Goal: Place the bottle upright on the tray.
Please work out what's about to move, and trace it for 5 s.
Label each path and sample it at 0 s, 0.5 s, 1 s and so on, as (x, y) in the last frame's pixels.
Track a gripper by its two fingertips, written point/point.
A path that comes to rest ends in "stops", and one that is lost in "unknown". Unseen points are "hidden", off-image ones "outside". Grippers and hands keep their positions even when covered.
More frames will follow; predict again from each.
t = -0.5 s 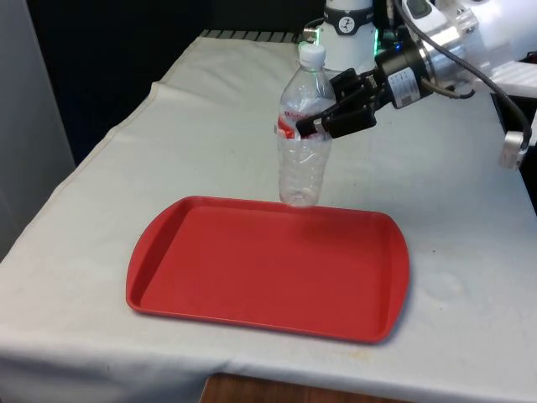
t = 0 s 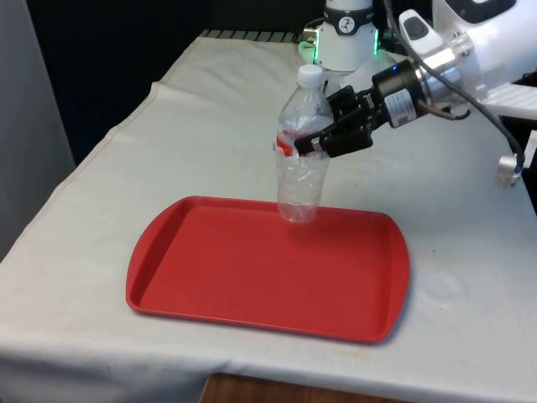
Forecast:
clear plastic water bottle: (302, 151) (302, 163) (302, 175) (302, 180) (301, 179) (301, 178) (301, 176) (299, 176) stops
black robot gripper: (297, 147)/(298, 133) (297, 159)/(298, 145) (296, 171)/(297, 157) (296, 176)/(297, 162) (296, 176)/(296, 162) (296, 178)/(295, 160) (298, 181)/(296, 156) (306, 182)/(302, 154) (314, 183)/(309, 151) (323, 189)/(318, 155) (331, 186)/(327, 153)

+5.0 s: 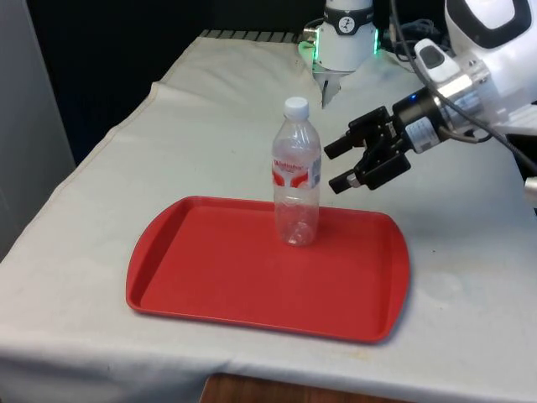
black robot gripper: (331, 186)/(327, 153) (350, 175)/(344, 142) (369, 163)/(360, 132) (381, 131)/(370, 102) (383, 96)/(373, 71) (383, 75)/(375, 54) (389, 76)/(381, 58) (395, 76)/(388, 61) (392, 74)/(387, 60) (376, 70)/(373, 56) (360, 65)/(360, 52)

